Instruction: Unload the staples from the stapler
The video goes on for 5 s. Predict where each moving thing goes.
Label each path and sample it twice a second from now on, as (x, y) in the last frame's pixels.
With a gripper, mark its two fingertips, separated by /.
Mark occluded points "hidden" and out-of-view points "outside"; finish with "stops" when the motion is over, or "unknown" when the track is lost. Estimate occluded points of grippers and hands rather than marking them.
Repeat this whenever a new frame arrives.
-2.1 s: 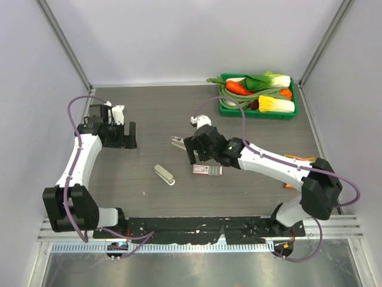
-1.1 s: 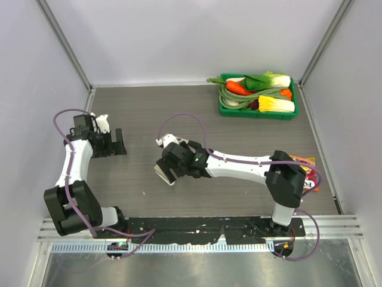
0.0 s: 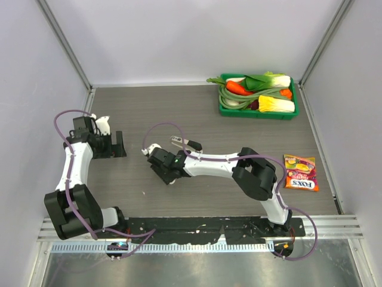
beige stapler: (164, 175) (163, 166) (163, 158) (162, 147) (161, 151) (159, 151) (160, 151) (163, 153) (166, 156) (167, 157) (160, 150)
robot's left gripper: (106, 156)/(125, 154) (124, 150)/(140, 151) (127, 152)/(142, 155) (144, 156)/(153, 163) (147, 159)/(156, 168) (152, 161)/(156, 165) (152, 159)/(153, 160) (151, 159)/(152, 161) (153, 156)/(154, 157) (151, 153)/(152, 154) (140, 139)/(151, 147)
robot's right gripper: (166, 179)/(171, 174) (165, 168)/(171, 165) (165, 162)/(171, 160) (164, 154)/(170, 153) (161, 157)/(167, 156) (160, 159)/(165, 159) (161, 162)/(166, 162) (167, 169)/(172, 167) (171, 169)/(176, 166) (171, 170)/(177, 166) (158, 152)/(164, 148)

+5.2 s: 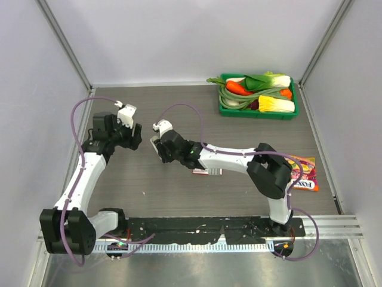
robot's left gripper: (129, 134)/(142, 139) (131, 135)/(145, 139) (130, 135)/(145, 138) (143, 141)/(158, 146) (151, 139)/(165, 145) (150, 143)/(164, 150) (148, 142)/(162, 151) (152, 134)/(166, 142) (151, 135)/(166, 142) (155, 139)/(169, 145) (168, 149)/(180, 154)
robot's right gripper: (160, 154)/(165, 151) (155, 155)/(160, 151) (149, 159)/(161, 152) (172, 130)/(186, 125) (189, 147)/(202, 139) (188, 152)/(200, 144) (188, 151)/(193, 148) (185, 149)/(190, 146) (185, 151)/(192, 147) (188, 150)/(193, 148) (186, 143)/(192, 142)

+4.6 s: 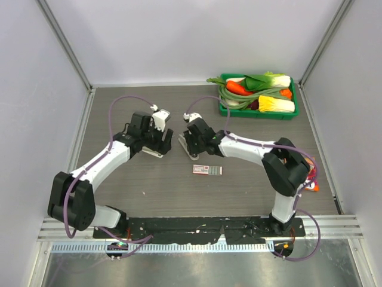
black and grey stapler: (189, 146) (188, 146) (186, 144) (183, 142) (185, 145) (185, 145) (186, 143) (185, 140) (185, 137) (183, 134) (184, 131)
robot's left gripper: (157, 141)/(171, 147) (169, 149)/(181, 154) (168, 146)/(179, 151) (164, 144)/(177, 149) (158, 143)/(170, 147) (157, 143)/(170, 147) (159, 145)/(172, 149) (169, 147)/(181, 151) (175, 148)/(185, 150) (177, 148)/(186, 150) (179, 148)/(182, 150)
robot's right gripper: (189, 150)/(194, 147) (186, 143)/(192, 142) (185, 145)/(191, 145) (182, 146)/(188, 145) (181, 148)/(189, 146) (183, 150)/(188, 148) (184, 146)/(190, 145) (183, 136)/(190, 136) (184, 139)/(191, 140) stops

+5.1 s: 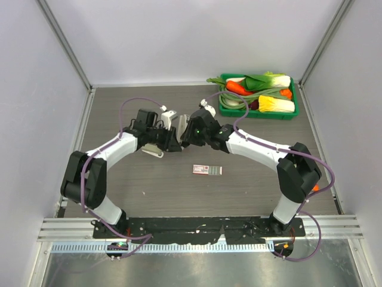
black and grey stapler: (184, 131) (184, 131) (187, 134) (202, 170) (198, 161) (194, 143) (190, 137) (187, 135) (187, 135) (186, 131) (187, 131)
robot's left gripper: (179, 148)/(182, 150) (172, 146)/(175, 148) (170, 144)/(172, 147) (169, 136)/(171, 139) (171, 124)/(179, 131) (177, 144)/(184, 149) (181, 152)/(188, 155) (184, 150)/(190, 154) (184, 154)/(188, 157) (182, 153)/(184, 154) (182, 152)/(184, 153)
robot's right gripper: (182, 138)/(187, 140) (182, 141)/(188, 142) (188, 147)/(194, 147) (204, 170)/(210, 169) (198, 150)/(204, 150) (196, 140)/(202, 139) (193, 134)/(199, 135) (190, 133)/(197, 133) (190, 133)/(196, 133) (189, 132)/(195, 133) (189, 136)/(195, 137)

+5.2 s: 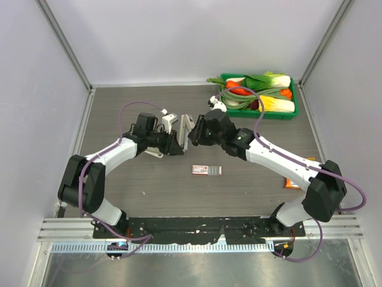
black and grey stapler: (187, 132) (187, 136) (189, 148) (192, 151) (195, 155) (197, 155) (199, 148) (196, 132) (186, 127) (186, 131) (187, 133)
robot's left gripper: (182, 151)/(184, 152) (172, 146)/(174, 148) (168, 142)/(170, 145) (172, 142)/(173, 145) (172, 140)/(173, 142) (172, 140)/(174, 142) (173, 136)/(178, 141) (167, 136)/(172, 140) (164, 137)/(170, 140) (163, 137)/(169, 141) (160, 137)/(166, 141)
robot's right gripper: (189, 136)/(195, 137) (190, 148)/(196, 148) (193, 166)/(199, 165) (197, 172)/(203, 171) (199, 177)/(205, 174) (198, 172)/(205, 170) (198, 141)/(205, 139) (191, 131)/(197, 129) (184, 125)/(190, 123) (186, 134)/(194, 131) (208, 149)/(211, 148)

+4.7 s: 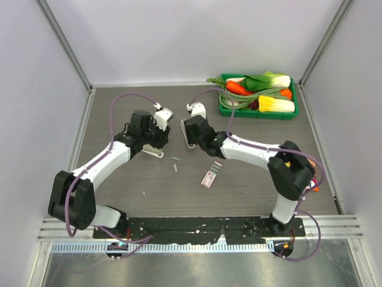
robot's left gripper: (162, 137)/(168, 141) (160, 137)/(166, 141) (159, 138)/(165, 142) (159, 137)/(164, 141) (158, 137)/(164, 141) (161, 140)/(166, 145) (173, 159)/(175, 165) (175, 157)/(176, 164) (177, 157)/(178, 164) stops
robot's right gripper: (190, 134)/(199, 132) (218, 173)/(219, 173) (219, 189)/(219, 189) (207, 186)/(207, 186) (203, 181)/(203, 181) (202, 180)/(202, 180) (204, 170)/(204, 170) (207, 169)/(207, 169) stops

